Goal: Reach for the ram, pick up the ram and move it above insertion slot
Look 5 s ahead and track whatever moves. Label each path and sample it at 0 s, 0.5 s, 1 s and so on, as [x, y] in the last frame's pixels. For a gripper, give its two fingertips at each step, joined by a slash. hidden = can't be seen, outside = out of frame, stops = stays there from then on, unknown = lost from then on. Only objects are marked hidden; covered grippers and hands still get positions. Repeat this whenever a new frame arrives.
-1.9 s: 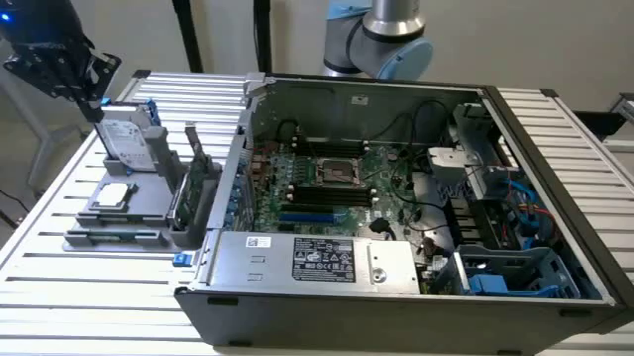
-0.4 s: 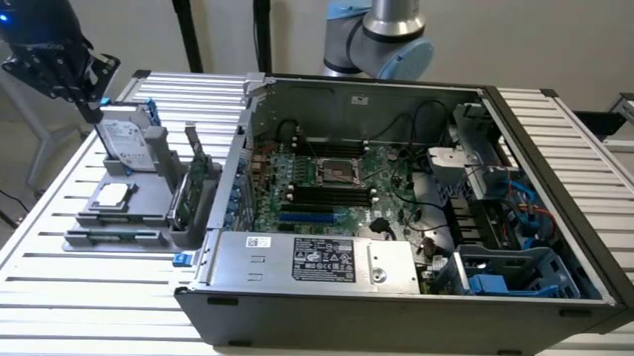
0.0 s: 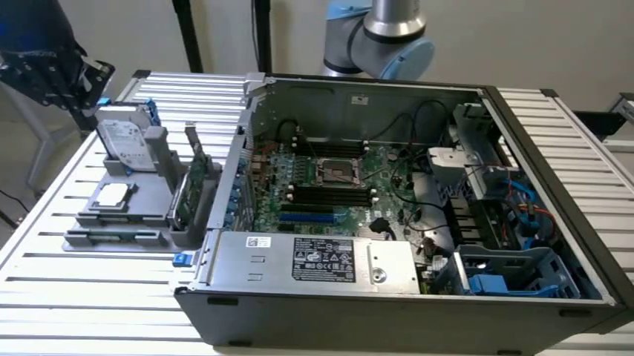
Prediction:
gripper: [93, 126]/[92, 126] [85, 137]/[85, 137] [79, 150]/[78, 150] stops

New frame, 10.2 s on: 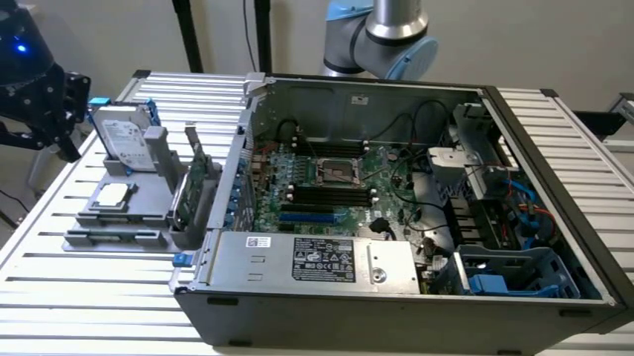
gripper: [72, 158]/[71, 159] [71, 159]/[71, 159] [71, 160]/[71, 160] [72, 161]/[71, 161] [73, 162]/[73, 162] [75, 162]/[75, 163] [77, 163]/[77, 163] [76, 164]/[76, 164] [77, 162]/[75, 167] [81, 160]/[73, 176] [83, 166]/[73, 184]

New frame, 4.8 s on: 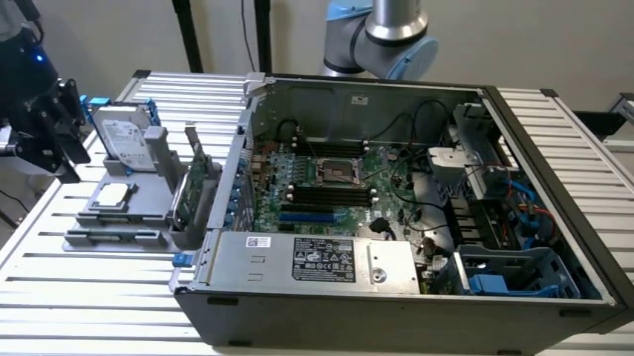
gripper: [83, 163]/[73, 181] [85, 170]/[74, 189] [86, 178]/[76, 197] [87, 185]/[77, 205] [89, 191]/[79, 211] [93, 196]/[83, 215] [96, 200]/[86, 219] [99, 204]/[90, 224] [102, 208]/[93, 227] [105, 212]/[96, 231] [108, 216]/[99, 235]

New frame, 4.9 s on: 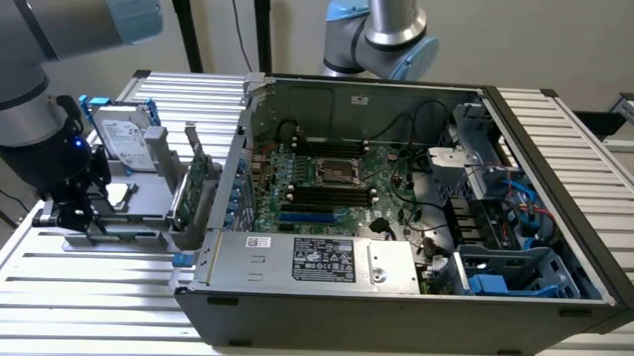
gripper: [107, 215]/[99, 234] [110, 219]/[102, 238] [113, 222]/[105, 241] [116, 225]/[108, 244] [120, 225]/[113, 243] [122, 226]/[115, 244] [124, 227]/[117, 245] [124, 231]/[119, 243] [122, 236]/[121, 239] stops

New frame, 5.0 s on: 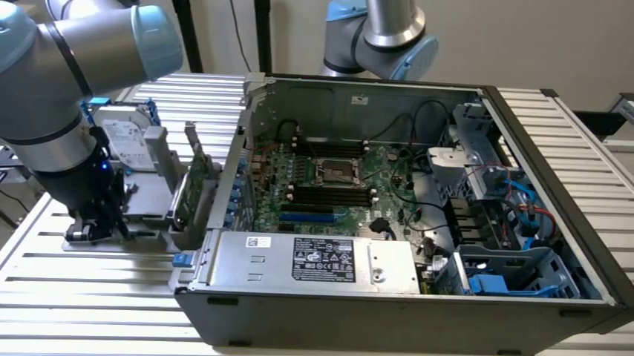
green RAM stick: [115, 237] [110, 232] [106, 226] [102, 218] [101, 209] [103, 199] [106, 188] [110, 176] [114, 163] [118, 150] [126, 136]
gripper: [121, 236]/[120, 238] [119, 234]/[118, 235] [115, 227]/[114, 229] [110, 218]/[110, 220] [110, 209]/[109, 211] [113, 199]/[112, 201] [118, 188]/[117, 190] [122, 176]/[121, 178] [125, 163]/[125, 165] [133, 150]/[133, 151] [142, 134]/[141, 135]

